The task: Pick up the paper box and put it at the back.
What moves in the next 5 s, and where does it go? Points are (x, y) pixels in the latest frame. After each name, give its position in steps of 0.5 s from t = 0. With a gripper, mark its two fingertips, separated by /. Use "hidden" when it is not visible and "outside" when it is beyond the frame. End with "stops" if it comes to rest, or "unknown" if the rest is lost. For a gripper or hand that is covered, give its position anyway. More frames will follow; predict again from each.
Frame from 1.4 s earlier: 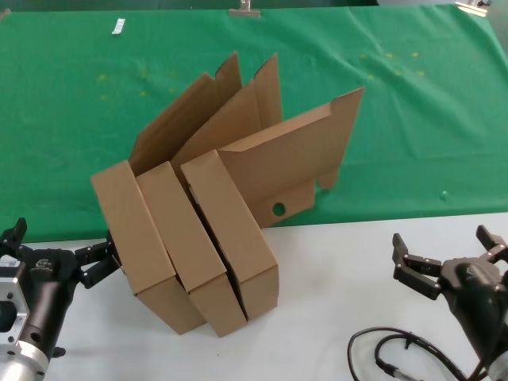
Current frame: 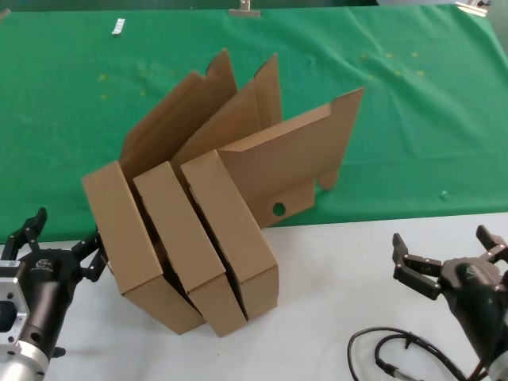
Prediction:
brown cardboard box: (256, 201) (256, 201) (256, 201) (256, 201) (256, 201) (256, 201) (260, 208) (274, 208) (335, 163) (409, 63) (468, 27)
robot's left gripper: (54, 231)/(112, 232) (72, 227)/(98, 228) (81, 226)/(90, 227) (83, 226)/(88, 226) (83, 226)/(88, 226) (83, 226)/(89, 226) (76, 227)/(94, 227) (65, 228)/(104, 229) (46, 233)/(117, 235) (38, 236)/(122, 239) (37, 237)/(123, 239)
robot's right gripper: (395, 242)/(478, 232) (390, 242)/(472, 227) (373, 221)/(439, 168) (353, 308)/(373, 217) (322, 348)/(319, 256) (288, 347)/(284, 278) (274, 330)/(272, 298) (280, 313)/(279, 300) (307, 264)/(307, 257) (394, 145)/(395, 139) (494, 88)/(493, 82)

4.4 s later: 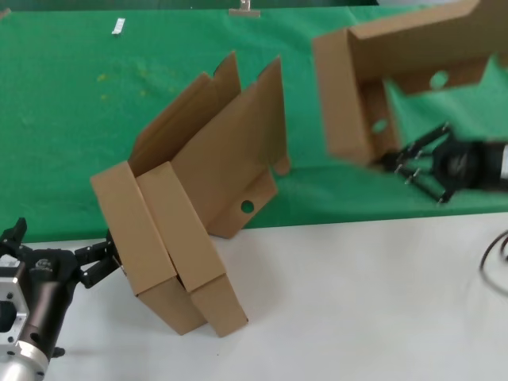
brown cardboard box: (397, 70) (456, 34) (465, 58) (427, 89) (402, 95) (390, 99) (381, 102) stops
robot's right gripper: (373, 169)/(373, 163) (482, 89)/(481, 83) (486, 140)/(485, 134) (429, 185)/(427, 180) (401, 168)/(400, 163) (406, 114)/(408, 82) (450, 26)/outside (443, 126)/outside (431, 164)/outside (421, 195)/(497, 161) (414, 218)/(490, 189)

